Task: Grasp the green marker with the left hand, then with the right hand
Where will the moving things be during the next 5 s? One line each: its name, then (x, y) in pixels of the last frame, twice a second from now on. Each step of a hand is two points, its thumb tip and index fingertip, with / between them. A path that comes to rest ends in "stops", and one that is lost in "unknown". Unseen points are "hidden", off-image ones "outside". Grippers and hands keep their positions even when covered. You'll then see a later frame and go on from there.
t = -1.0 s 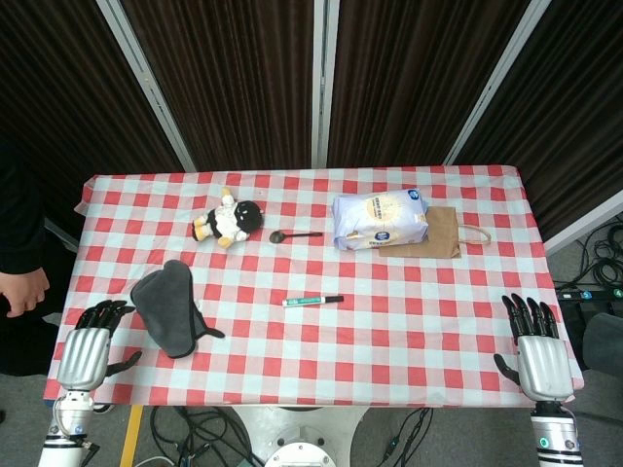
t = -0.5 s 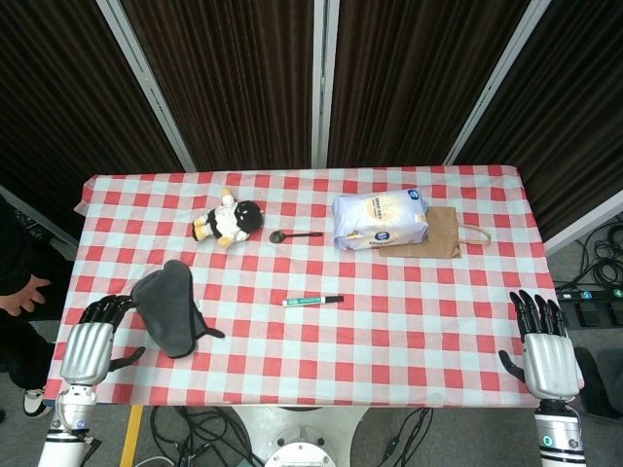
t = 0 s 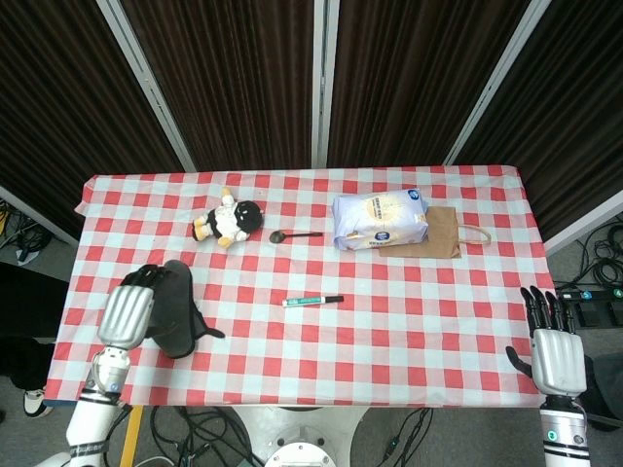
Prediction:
green marker: (311, 301) (311, 301) (311, 301) (311, 301) (311, 301) (311, 301) (311, 299) (315, 297) (324, 296) (331, 289) (331, 288)
black marker cap: (334, 299) (334, 299) (334, 299) (334, 299) (334, 299) (334, 299) (334, 293) (338, 291) (348, 293) (356, 286) (356, 285)
left robot hand: (175, 326)/(170, 271) (258, 295)/(263, 264) (289, 309)/(293, 283) (299, 313)/(302, 291) (297, 312)/(299, 292) (296, 309)/(298, 294) (297, 307)/(298, 294) (301, 306)/(302, 293) (308, 305)/(310, 290) (312, 297)/(316, 282) (313, 296)/(317, 280)
right robot hand: (507, 347)/(522, 288) (516, 344)/(534, 285) (512, 342)/(530, 283) (509, 342)/(526, 283) (510, 342)/(526, 284) (510, 342)/(527, 285) (509, 344)/(525, 286) (496, 340)/(507, 283) (445, 318)/(440, 270) (385, 300)/(375, 270) (360, 293)/(354, 274)

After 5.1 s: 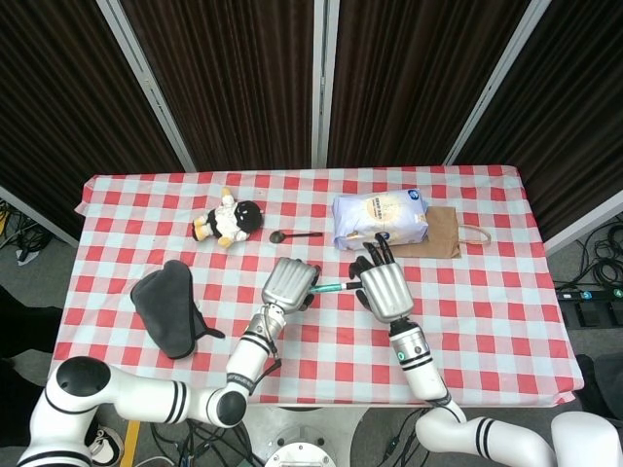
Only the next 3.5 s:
green marker: (331, 288) (332, 288) (331, 289) (329, 290) (328, 289) (319, 291) (307, 297) (304, 306)
black marker cap: (355, 285) (357, 285) (357, 286) (355, 287) (356, 286) (368, 285) (391, 292) (392, 299)
left robot hand: (313, 296)/(317, 280) (315, 296)/(318, 280) (314, 297)/(318, 281) (312, 298)/(317, 282) (312, 298)/(316, 282) (305, 300)/(309, 284) (292, 306)/(297, 287) (287, 315)/(298, 285)
right robot hand: (357, 292)/(351, 275) (353, 292)/(349, 279) (351, 291)/(348, 282) (350, 291)/(348, 283) (352, 290)/(350, 282) (363, 289)/(364, 280) (387, 296)/(387, 285) (390, 307)/(386, 292)

